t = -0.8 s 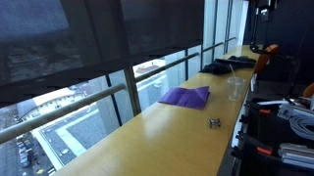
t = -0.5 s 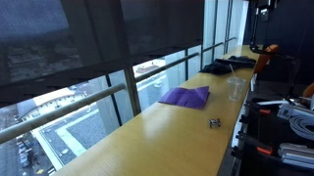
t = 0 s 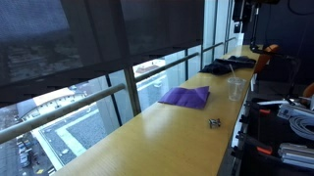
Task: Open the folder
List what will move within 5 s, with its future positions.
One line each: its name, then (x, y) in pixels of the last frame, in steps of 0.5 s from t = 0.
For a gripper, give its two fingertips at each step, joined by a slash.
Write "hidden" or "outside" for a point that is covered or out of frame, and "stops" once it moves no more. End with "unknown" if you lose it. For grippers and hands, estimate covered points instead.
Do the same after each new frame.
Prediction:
purple folder: (186, 97) (186, 97) (186, 97) (186, 97) (186, 97) (186, 97) (186, 96) (186, 93) (187, 89) (190, 84) (193, 78)
gripper: (244, 32)/(238, 33) (212, 48)/(203, 47) (209, 59)/(200, 58) (213, 71)/(205, 71) (212, 82)/(205, 83) (212, 86)/(205, 87) (209, 87)/(205, 88) (206, 86)/(206, 86) (200, 67)/(200, 67) (204, 49)/(204, 49) (208, 56)/(208, 56)

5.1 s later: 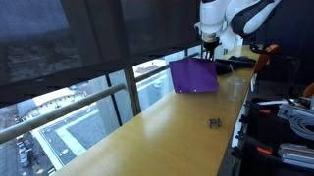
purple folder: (194, 76) (195, 81) (195, 85) (186, 89) (186, 88) (186, 89) (185, 90) (187, 92) (191, 93) stops
gripper: (210, 60)/(210, 60) (212, 68)/(212, 68) (209, 75)/(209, 75) (206, 73)/(206, 73) (210, 75)/(210, 75) (210, 77)/(210, 77) (209, 83)/(209, 83) (210, 89)/(210, 89) (211, 93)/(212, 93) (210, 92)/(210, 92) (209, 90)/(210, 94)

